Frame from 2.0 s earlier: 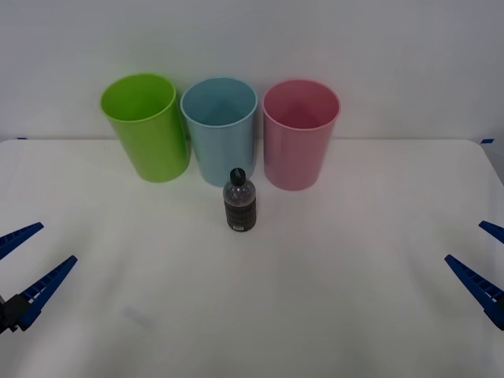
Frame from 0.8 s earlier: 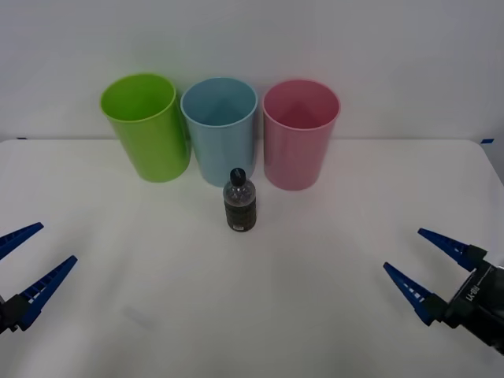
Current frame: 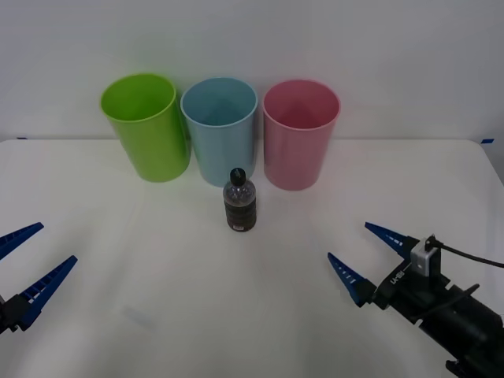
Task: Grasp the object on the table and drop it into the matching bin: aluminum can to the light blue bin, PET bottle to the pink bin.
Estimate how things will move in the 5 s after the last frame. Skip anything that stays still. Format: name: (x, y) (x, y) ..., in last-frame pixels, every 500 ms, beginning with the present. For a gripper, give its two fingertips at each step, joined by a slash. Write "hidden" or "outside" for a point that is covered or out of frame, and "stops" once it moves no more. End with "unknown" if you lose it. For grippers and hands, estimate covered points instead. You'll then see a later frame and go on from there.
PET bottle with black cap and label: (239, 202) (239, 202) (239, 202) (239, 202) (239, 202) (239, 202) (239, 202) (238, 202) (241, 200) (255, 198) (281, 195)
robot's right gripper: (333, 253)/(367, 226) (296, 244)/(332, 219) (266, 237)/(304, 213) (240, 230)/(277, 206) (225, 220)/(262, 197) (217, 211)/(255, 191) (215, 211)/(253, 190) (227, 203)/(240, 197) (232, 201)/(239, 197) (249, 198)/(256, 194) (270, 195)/(277, 191)

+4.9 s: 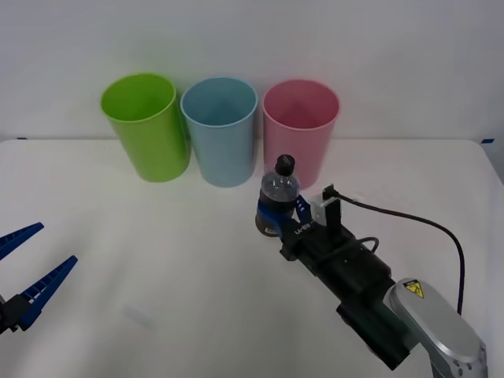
PET bottle with black cap and label: (277, 198) (303, 173) (338, 111) (329, 89) (320, 66) (310, 58) (298, 109) (291, 141) (290, 141) (291, 146) (291, 149)
robot's right gripper: (268, 196)/(275, 192) (292, 171)/(299, 166) (319, 116)/(327, 112) (332, 61)/(340, 58) (319, 46)/(327, 44) (299, 47)/(307, 46) (287, 50)/(315, 44) (284, 54)/(326, 44) (300, 74)/(343, 59) (332, 117)/(375, 97) (362, 168)/(402, 142)

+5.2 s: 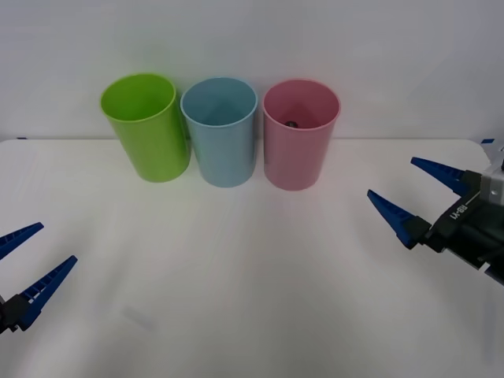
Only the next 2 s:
robot's right gripper: (372, 188)/(412, 159) (399, 234)/(441, 200) (418, 272)/(453, 233) (433, 304)/(459, 259) (437, 323)/(459, 276)

